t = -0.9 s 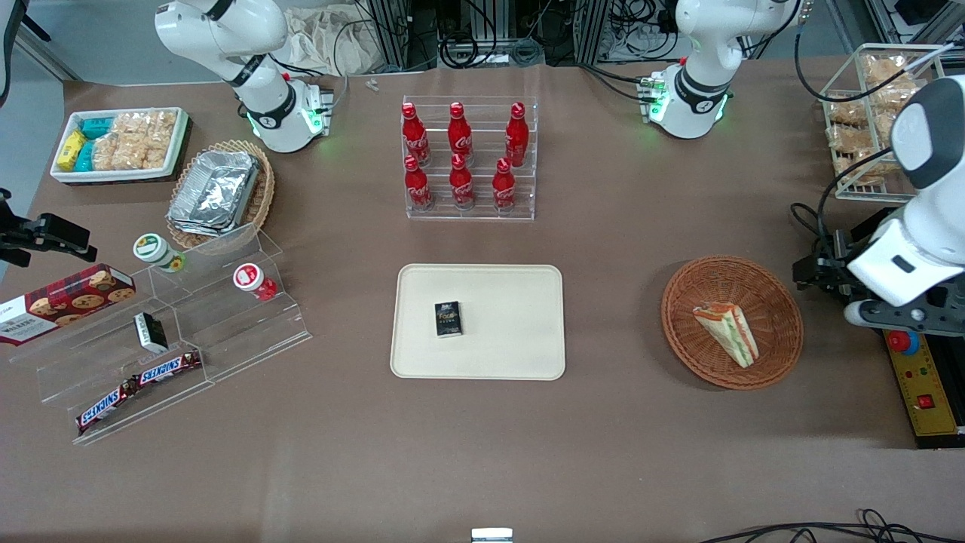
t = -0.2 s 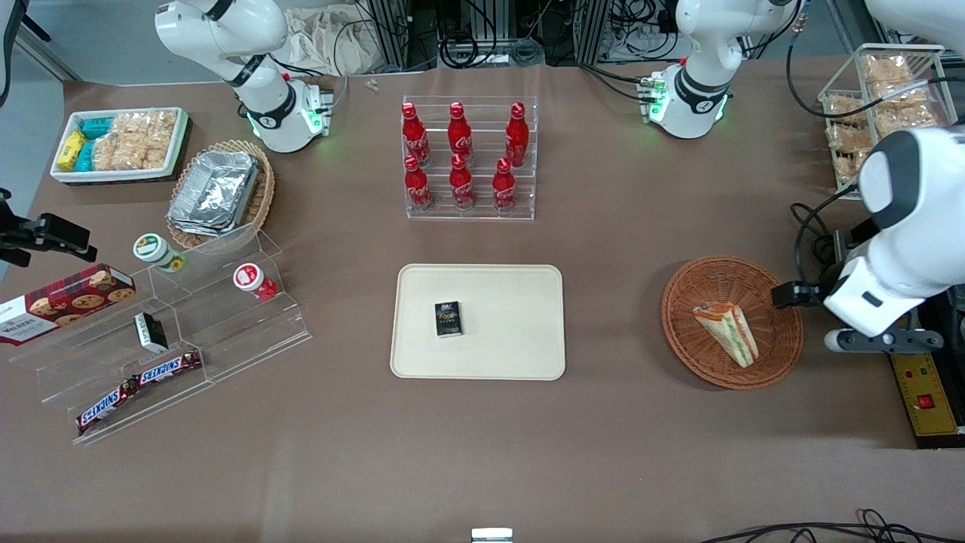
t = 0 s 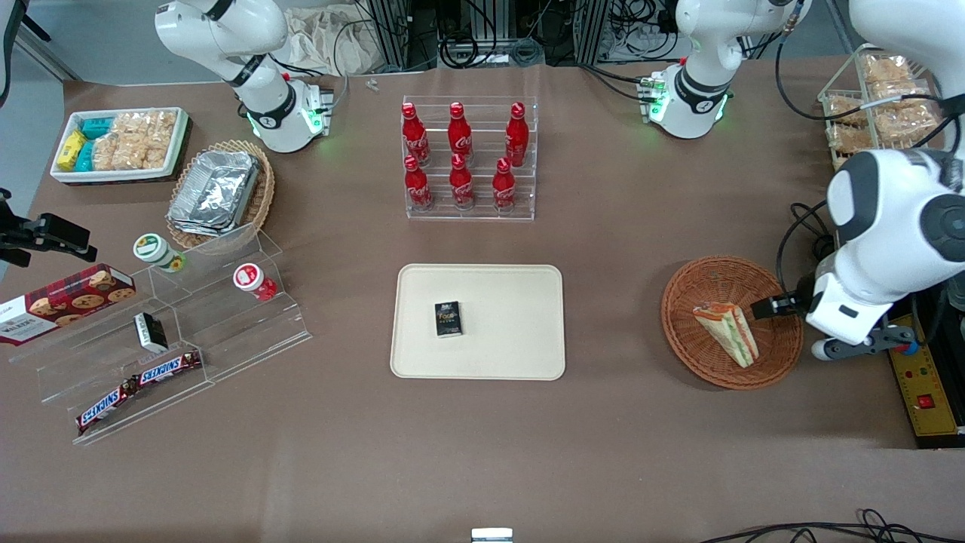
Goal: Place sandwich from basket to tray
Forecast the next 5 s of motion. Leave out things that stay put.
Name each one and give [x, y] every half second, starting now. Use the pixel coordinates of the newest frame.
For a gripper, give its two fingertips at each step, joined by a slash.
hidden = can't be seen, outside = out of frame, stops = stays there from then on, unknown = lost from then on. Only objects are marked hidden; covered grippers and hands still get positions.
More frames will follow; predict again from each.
wrapped triangular sandwich: [728, 332] [728, 332] [728, 332] [728, 332] [732, 338] [748, 320] [652, 310] hidden hidden hidden [535, 323]
gripper: [761, 323]/[809, 312] [722, 341]/[756, 317] [718, 342]/[751, 318] [714, 339]/[745, 316] [724, 339]/[736, 329] [748, 319]/[757, 313] [647, 298]/[658, 295] [559, 300]/[568, 299] [535, 308]/[543, 307] [528, 315]/[548, 313] [528, 316]/[572, 311]

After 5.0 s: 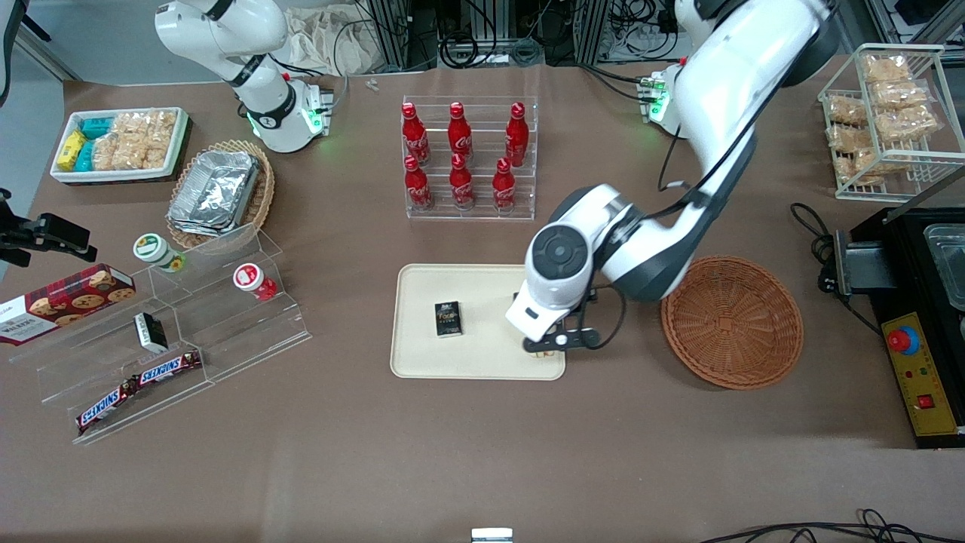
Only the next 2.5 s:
gripper: [532, 315]/[577, 310] [593, 290]/[645, 281] [657, 279]/[712, 274] [674, 262]/[729, 261] [706, 256]/[764, 259] [749, 249]/[809, 249]

